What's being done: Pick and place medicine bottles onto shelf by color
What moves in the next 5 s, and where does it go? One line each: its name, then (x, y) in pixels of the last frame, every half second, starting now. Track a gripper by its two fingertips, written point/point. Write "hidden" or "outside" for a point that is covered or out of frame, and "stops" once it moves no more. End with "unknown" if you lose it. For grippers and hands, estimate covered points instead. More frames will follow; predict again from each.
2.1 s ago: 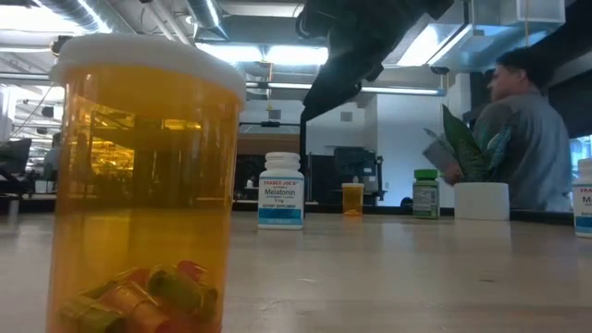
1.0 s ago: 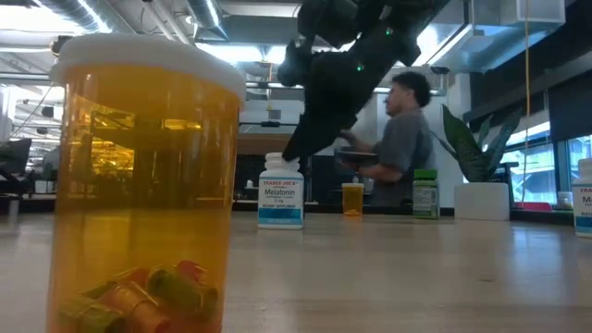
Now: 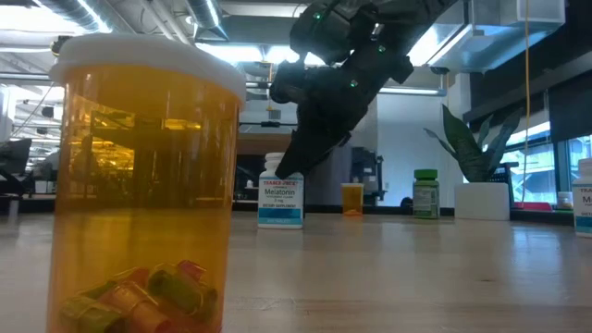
white melatonin bottle: (281, 191) (281, 191) (269, 143) (267, 87) (275, 67) (280, 91) (280, 110) (281, 115) (283, 120) stops
robot's right gripper: (278, 176)/(278, 183) (278, 176)/(278, 181) (266, 128)/(266, 137) (268, 70)/(267, 80) (270, 46)/(271, 53) (277, 79)/(278, 84) (278, 116)/(281, 118) (279, 118)/(282, 120) (279, 117)/(283, 118) (283, 94)/(287, 97) (312, 38)/(306, 49)

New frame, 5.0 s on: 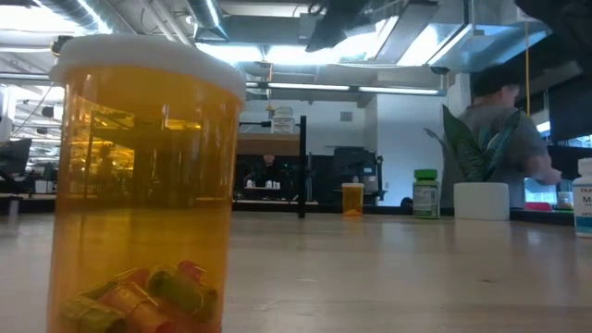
robot's right gripper: (312, 38)/(306, 49) outside outside outside outside outside stops

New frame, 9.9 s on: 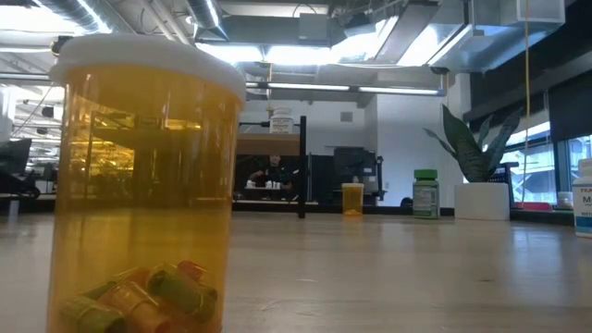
pink medicine bottle: hidden hidden hidden hidden hidden hidden hidden hidden (49, 35) (111, 30) hidden
robot's left gripper: outside outside outside outside outside outside outside outside (44, 19)/outside (124, 25)/(115, 13) (147, 40)/(144, 34)

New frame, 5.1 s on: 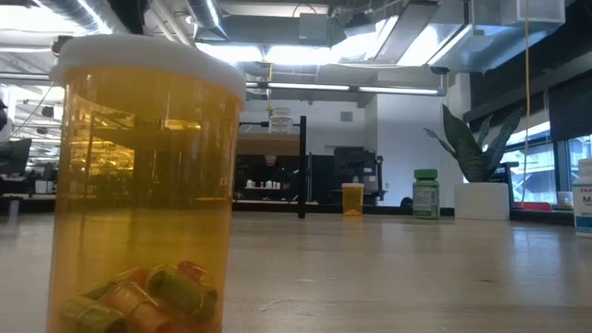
robot's left gripper: (147, 46)/(145, 41) (139, 74)/(142, 73) (132, 91)/(138, 90) (136, 100)/(142, 100) (132, 100)/(139, 100) (133, 100)/(140, 100) (133, 100)/(140, 100) (132, 100)/(139, 100) (131, 104)/(138, 104) (132, 108)/(140, 107) (130, 109)/(140, 108)

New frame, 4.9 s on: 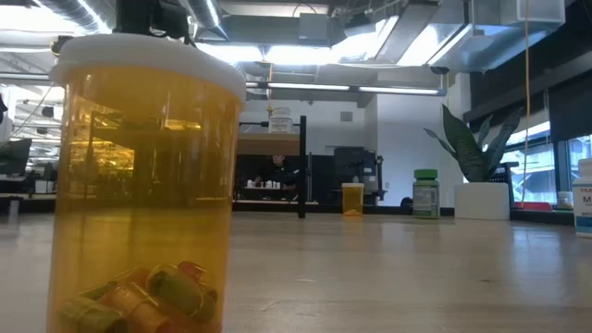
robot's left gripper: (131, 108)/(140, 108) (132, 108)/(141, 108) (132, 108)/(141, 108) (135, 102)/(144, 102) (135, 100)/(143, 101) (143, 90)/(151, 88) (148, 53)/(151, 47) (139, 59)/(132, 47) (131, 42)/(114, 24) (113, 22)/outside (99, 6)/outside
robot's right gripper: outside outside outside outside outside outside outside outside outside (307, 20)/(312, 29) (347, 14)/(344, 21)

